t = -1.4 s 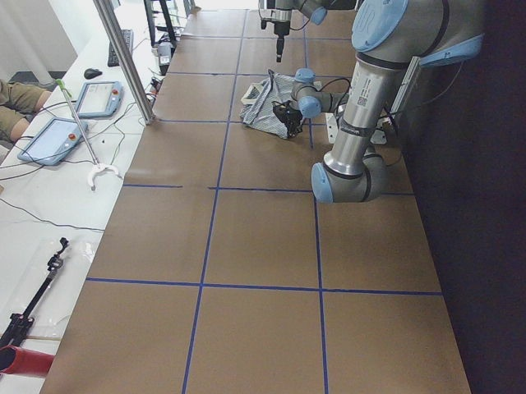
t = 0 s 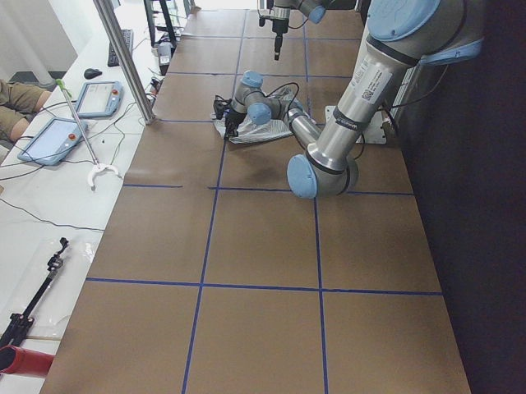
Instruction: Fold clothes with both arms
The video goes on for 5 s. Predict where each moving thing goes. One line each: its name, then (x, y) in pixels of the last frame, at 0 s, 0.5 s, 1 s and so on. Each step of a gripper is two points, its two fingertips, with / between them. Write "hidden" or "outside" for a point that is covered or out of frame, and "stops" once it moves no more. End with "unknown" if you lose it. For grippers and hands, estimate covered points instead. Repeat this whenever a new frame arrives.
striped shirt: (256, 117) (252, 119) (248, 122) (244, 125) stops
robot's left gripper: (220, 140)/(220, 140) (199, 136)/(199, 136) (195, 140)/(196, 134) (201, 140)/(204, 125) (217, 140)/(221, 125) (228, 140)/(234, 125) (235, 140)/(240, 123) (236, 140)/(240, 124) (235, 140)/(240, 123) (235, 136)/(239, 119) (235, 135)/(239, 118)
robot's right gripper: (277, 62)/(278, 57) (276, 61)/(277, 57) (275, 62)/(276, 57) (267, 70)/(268, 63) (267, 81)/(266, 71) (278, 96)/(275, 84) (283, 107)/(280, 95) (283, 109)/(279, 97) (283, 108)/(279, 96) (280, 101)/(277, 89) (277, 91)/(272, 80)

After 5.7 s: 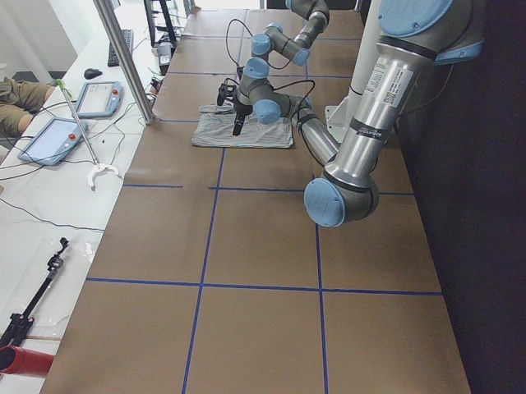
robot's right gripper: (257, 110)/(253, 97) (256, 113)/(252, 100) (256, 112)/(253, 99) (252, 106)/(248, 93) (245, 90)/(240, 78) (233, 93)/(229, 80) (222, 107)/(219, 93) (223, 113)/(220, 99) (226, 115)/(222, 100) (227, 114)/(223, 99) (224, 109)/(220, 95)

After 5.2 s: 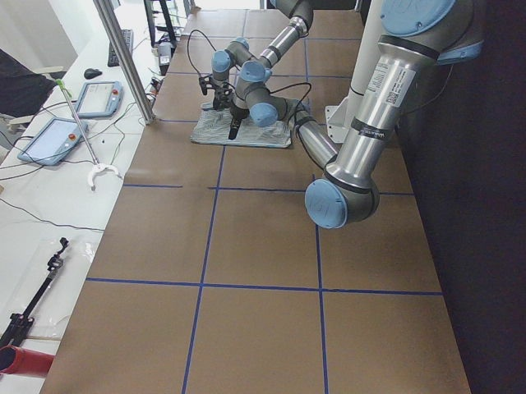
robot's left gripper: (231, 139)/(236, 123) (231, 138)/(236, 121) (232, 137)/(236, 120) (234, 133)/(237, 115) (232, 128)/(236, 110) (232, 126)/(235, 108) (232, 125)/(235, 107) (240, 130)/(240, 112) (266, 139)/(260, 124) (290, 147)/(281, 134) (293, 149)/(284, 137)
robot's right gripper: (224, 108)/(220, 94) (219, 99)/(214, 85) (210, 84)/(205, 71) (213, 94)/(210, 81) (215, 107)/(211, 94) (210, 104)/(206, 90) (206, 94)/(201, 80) (212, 89)/(208, 77) (235, 81)/(236, 71) (247, 81)/(250, 72) (248, 81)/(251, 72)

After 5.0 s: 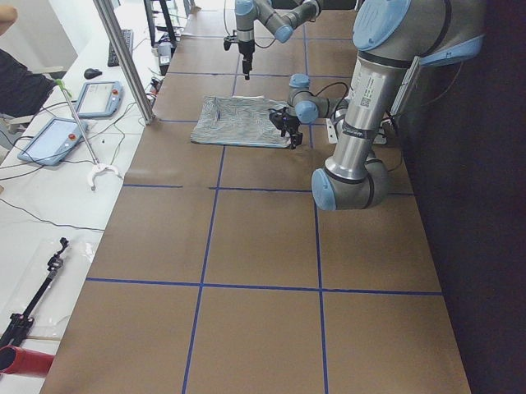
robot's left gripper: (293, 149)/(284, 137) (292, 150)/(284, 139) (288, 146)/(287, 145) (288, 144)/(288, 144) (295, 139)/(295, 139) stops
robot's right gripper: (248, 81)/(251, 72) (248, 81)/(250, 72) (248, 82)/(250, 73) (248, 82)/(251, 73) (256, 86)/(260, 77) (270, 97)/(279, 88) (278, 106)/(290, 98) (281, 111)/(293, 102) stops

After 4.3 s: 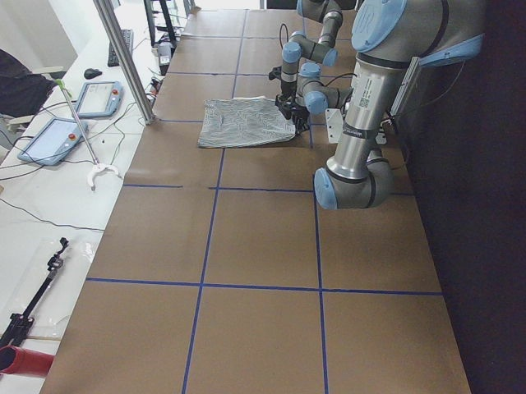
striped shirt: (247, 122) (248, 122) (248, 122) (249, 122) (253, 123) (257, 123) (263, 124) (266, 125) (260, 126) (254, 128) (250, 128)
robot's left gripper: (298, 136)/(297, 136) (298, 136)/(297, 136) (298, 136)/(297, 136) (298, 136)/(297, 136) (298, 135)/(298, 135) (304, 131)/(304, 131) (319, 124)/(319, 124) (310, 122)/(309, 122) (291, 128)/(291, 128) (272, 128)/(272, 128) (232, 141)/(228, 135)
robot's right gripper: (281, 112)/(293, 103) (281, 113)/(292, 104) (281, 113)/(292, 105) (286, 111)/(288, 110) (286, 110)/(287, 110) (289, 108)/(290, 107) (301, 107)/(301, 106) (297, 107)/(297, 106) (281, 105)/(282, 105) (263, 108)/(264, 107) (224, 111)/(226, 110)

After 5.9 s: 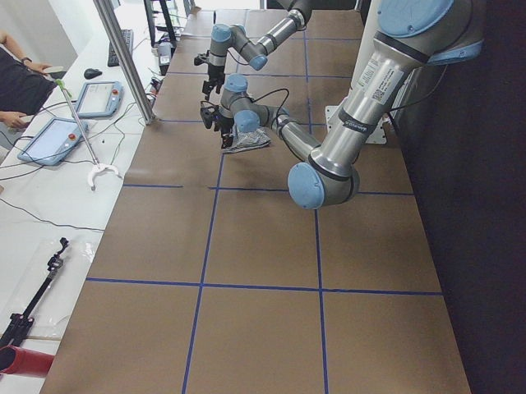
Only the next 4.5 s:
robot's left gripper: (221, 149)/(215, 133) (212, 155)/(207, 138) (211, 157)/(207, 139) (212, 155)/(207, 138) (216, 150)/(211, 133) (226, 147)/(220, 131) (229, 149)/(223, 136) (230, 149)/(227, 143) (230, 149)/(228, 145) (224, 148)/(224, 148)
robot's right gripper: (211, 100)/(220, 94) (231, 109)/(236, 97) (234, 116)/(235, 102) (223, 117)/(223, 103) (203, 101)/(201, 86) (199, 95)/(197, 81) (198, 90)/(199, 79) stops

